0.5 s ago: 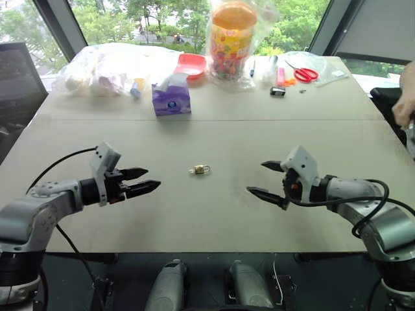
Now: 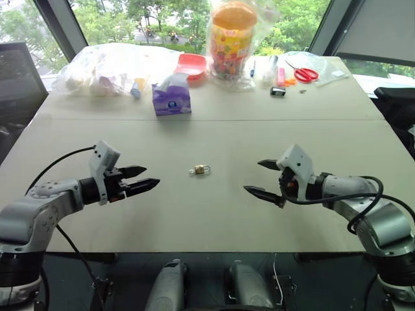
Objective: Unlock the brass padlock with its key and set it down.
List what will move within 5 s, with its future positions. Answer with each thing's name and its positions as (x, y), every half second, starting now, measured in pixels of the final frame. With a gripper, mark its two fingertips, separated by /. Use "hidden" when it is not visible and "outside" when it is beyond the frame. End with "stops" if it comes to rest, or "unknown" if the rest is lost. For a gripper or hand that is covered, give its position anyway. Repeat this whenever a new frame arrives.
brass padlock: (202, 169) (200, 168) (198, 168) (196, 170) (209, 132) (212, 130) (213, 131) (213, 134) (211, 136) stops
small silver key: (192, 171) (191, 171) (189, 170) (187, 173) (199, 132) (202, 129) (203, 130) (202, 133) (201, 135) stops
left gripper: (147, 168)/(160, 181) (147, 172)/(158, 188) (147, 175)/(155, 194) (150, 174)/(160, 192) (171, 132)/(180, 141) (192, 126)/(195, 127) (199, 132)/(202, 134) (203, 132)/(205, 133) (201, 132)/(202, 134) (199, 132)/(202, 137) (200, 135)/(204, 139)
right gripper: (257, 163)/(243, 187) (225, 161)/(217, 185) (193, 159)/(191, 183) (191, 166)/(190, 175) (202, 126)/(202, 137) (205, 122)/(204, 135) (206, 124)/(205, 136) (206, 126)/(204, 139) (204, 129)/(203, 141) stops

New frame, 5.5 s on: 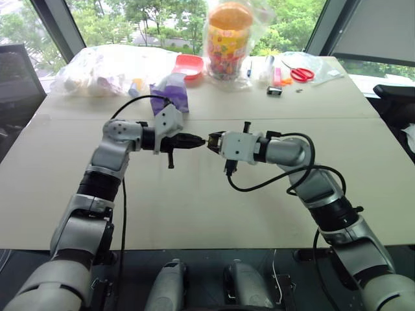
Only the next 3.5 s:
right gripper: (208, 135)/(207, 146) (206, 134)/(204, 146) (204, 131)/(203, 143) (217, 120)/(208, 140) (230, 108)/(213, 136) (235, 108)/(216, 138) (245, 123)/(228, 151) (263, 137)/(248, 166)

